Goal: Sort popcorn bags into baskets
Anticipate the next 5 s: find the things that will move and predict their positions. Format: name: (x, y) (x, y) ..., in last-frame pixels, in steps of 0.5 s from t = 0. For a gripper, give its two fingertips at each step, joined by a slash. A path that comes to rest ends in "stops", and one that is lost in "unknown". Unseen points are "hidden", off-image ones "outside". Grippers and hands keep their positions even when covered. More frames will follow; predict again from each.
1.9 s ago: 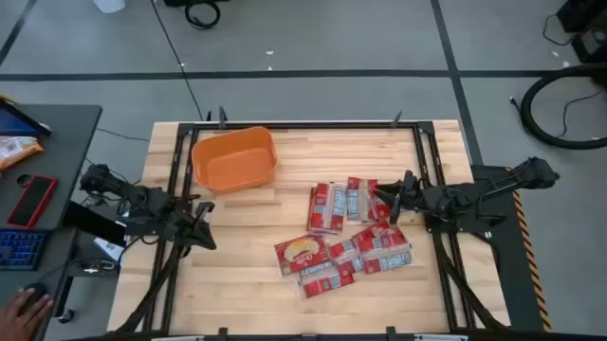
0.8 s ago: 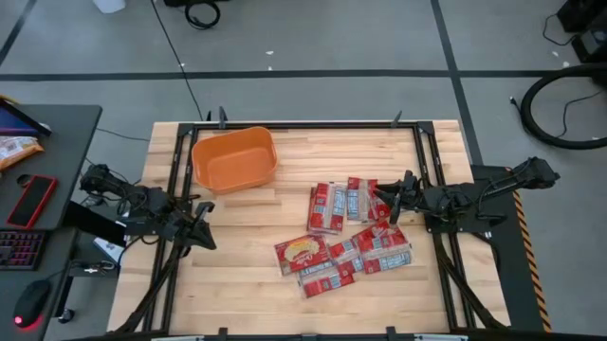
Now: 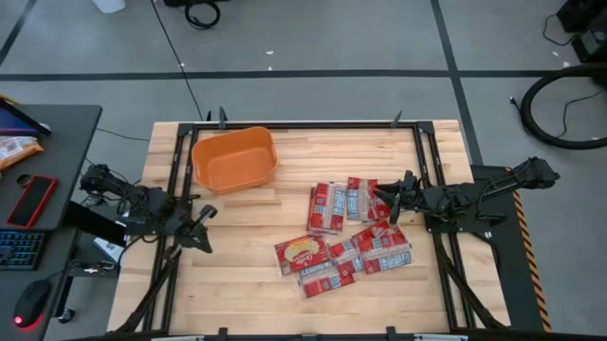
red popcorn bag with popcorn picture: (302, 254) (302, 254) (302, 254) (302, 254) (302, 254) (302, 254) (297, 252) (288, 248) (267, 213) (240, 168) hidden
robot's left gripper: (211, 253)/(210, 254) (222, 233)/(221, 234) (244, 231)/(243, 231) (268, 254)/(267, 257) (294, 257)/(294, 270) (315, 259)/(317, 272) (305, 253)/(306, 264) (295, 254)/(296, 256) (275, 214)/(276, 216) (245, 175)/(245, 177) (239, 162)/(240, 166)

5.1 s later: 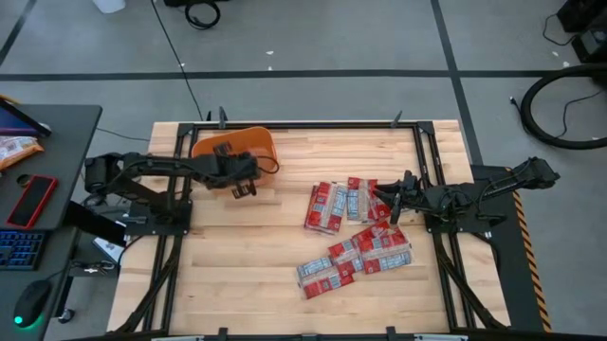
red popcorn bag with blue label: (328, 207) (328, 207) (326, 210) (324, 214) (314, 219) (304, 221) (296, 222) (293, 221) (268, 200) (238, 175) (233, 167)
red popcorn bag with popcorn picture: (323, 209) (323, 209) (322, 211) (319, 214) (309, 217) (300, 219) (292, 220) stops
robot's left gripper: (239, 163)/(242, 169) (286, 192)/(289, 200) (320, 208)/(323, 216) (324, 210)/(326, 217) (300, 218)/(299, 227) (307, 230)/(309, 243) (301, 229)/(303, 239) (301, 233)/(301, 233) (274, 209)/(275, 210) (240, 178)/(240, 178) (239, 164)/(239, 164)

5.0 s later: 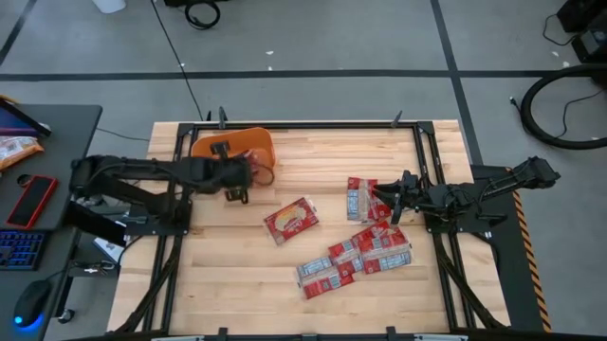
red popcorn bag with popcorn picture: (291, 220) (291, 220) (291, 220) (291, 220) (291, 220) (291, 220) (286, 220) (276, 188) (248, 171) (238, 163) (235, 161)
robot's left gripper: (239, 164)/(239, 164) (240, 144)/(240, 145) (244, 164)/(245, 173) (273, 192)/(276, 202) (300, 216)/(303, 226) (294, 223)/(297, 236) (290, 230)/(290, 231) (273, 198)/(274, 199) (234, 172)/(235, 173) (228, 157)/(230, 162) (272, 170)/(276, 179)

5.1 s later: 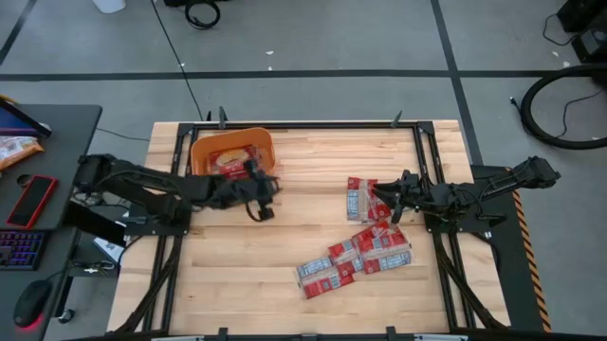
red popcorn bag with blue label: (356, 252) (356, 252) (356, 252) (341, 246) (325, 237) (322, 233) (321, 228) (311, 216) (293, 193) (265, 170) (240, 161)
red popcorn bag with blue label: (325, 276) (325, 276) (325, 276) (316, 276) (306, 273) stops
robot's left gripper: (281, 178)/(284, 187) (326, 220)/(326, 229) (364, 235)/(364, 245) (345, 250)/(343, 259) (322, 230)/(322, 239) (332, 238)/(334, 250) (324, 235)/(324, 243) (317, 233)/(317, 233) (298, 202)/(298, 202) (271, 170)/(271, 171) (227, 157)/(227, 157)

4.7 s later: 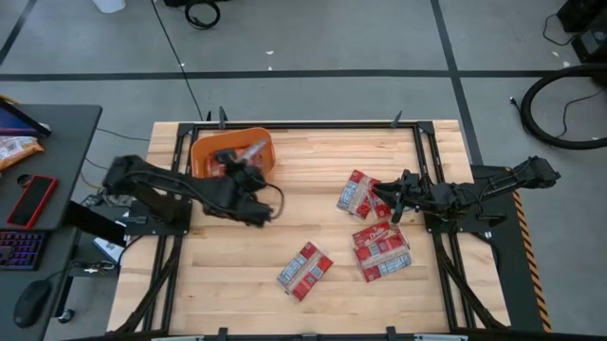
red popcorn bag with blue label: (245, 159) (235, 162) (232, 164) stops
red popcorn bag with blue label: (304, 271) (304, 271) (304, 271) (304, 271) (304, 271) (304, 271) (304, 271) (300, 254) (289, 224) (282, 213) (282, 212)
robot's left gripper: (246, 160)/(246, 160) (227, 159)/(227, 159) (228, 148)/(228, 148) (221, 151)/(223, 155) (245, 170)/(247, 175) (271, 215)/(273, 220) (305, 262)/(305, 268) (298, 254)/(298, 260) (285, 216)/(285, 222) (286, 212)/(285, 215) (288, 219)/(289, 229)

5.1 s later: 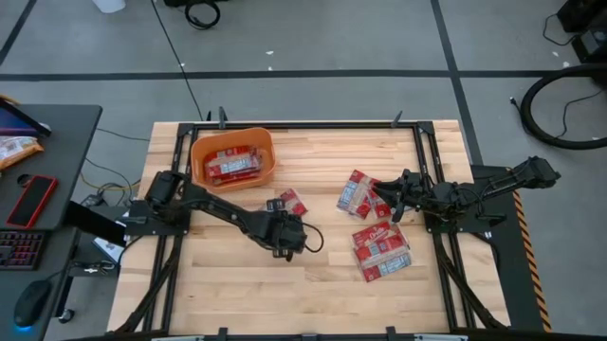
red popcorn bag with blue label: (282, 212) (280, 212) (278, 211) (268, 196) (246, 171) (234, 163) (232, 164) (228, 166) stops
robot's left gripper: (287, 219)/(288, 229) (284, 221)/(285, 226) (280, 221)/(280, 221) (272, 198)/(272, 199) (247, 166)/(247, 166) (231, 154)/(231, 154) (219, 157)/(220, 160) (217, 163)/(218, 167) (249, 181)/(250, 186) (278, 204)/(279, 207) (293, 217)/(293, 220)

